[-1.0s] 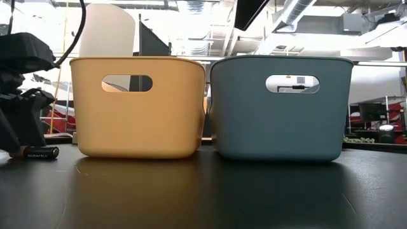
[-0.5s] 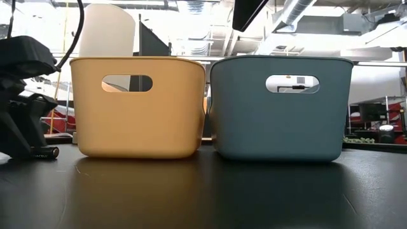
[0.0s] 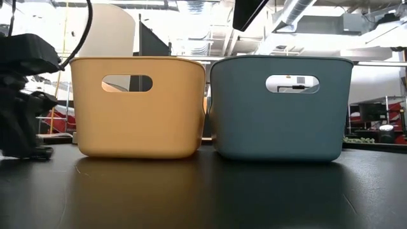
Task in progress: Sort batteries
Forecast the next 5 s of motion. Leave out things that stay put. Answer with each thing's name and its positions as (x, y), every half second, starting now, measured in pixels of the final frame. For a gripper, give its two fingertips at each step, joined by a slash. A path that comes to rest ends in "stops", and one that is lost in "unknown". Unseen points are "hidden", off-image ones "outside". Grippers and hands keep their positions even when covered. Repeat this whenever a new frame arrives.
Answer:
black and copper Duracell battery: (29, 153) (45, 76) (57, 15) hidden hidden hidden hidden hidden hidden hidden hidden
left gripper: (25, 157)/(36, 152) (44, 79)/(52, 80) (65, 19)/(70, 21) (92, 33)/(90, 18) (120, 47)/(111, 15) (92, 23)/(75, 26) (80, 20)/(68, 40) (78, 22)/(68, 46) (85, 25)/(70, 48) (92, 30)/(74, 53) (96, 34)/(76, 60)
right gripper: (236, 29)/(242, 31) (237, 28)/(244, 30) (238, 26)/(245, 29) (241, 23)/(247, 26) (243, 20)/(249, 23) outside outside outside (316, 23)/(340, 50) (323, 27)/(344, 54) (334, 33)/(351, 60)

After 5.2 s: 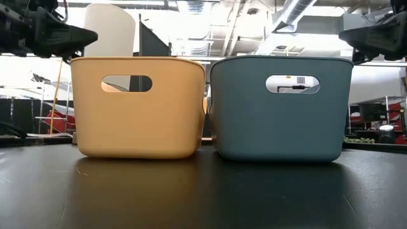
left gripper: (97, 36)/(78, 62) (90, 36)/(75, 64) (81, 33)/(73, 63) (79, 35)/(75, 63) (86, 42)/(79, 65) (91, 44)/(78, 66) stops
right gripper: (339, 35)/(354, 63) (340, 38)/(353, 64) (345, 37)/(354, 64) (349, 39)/(354, 67) (344, 47)/(352, 73) (335, 52)/(348, 75) stops

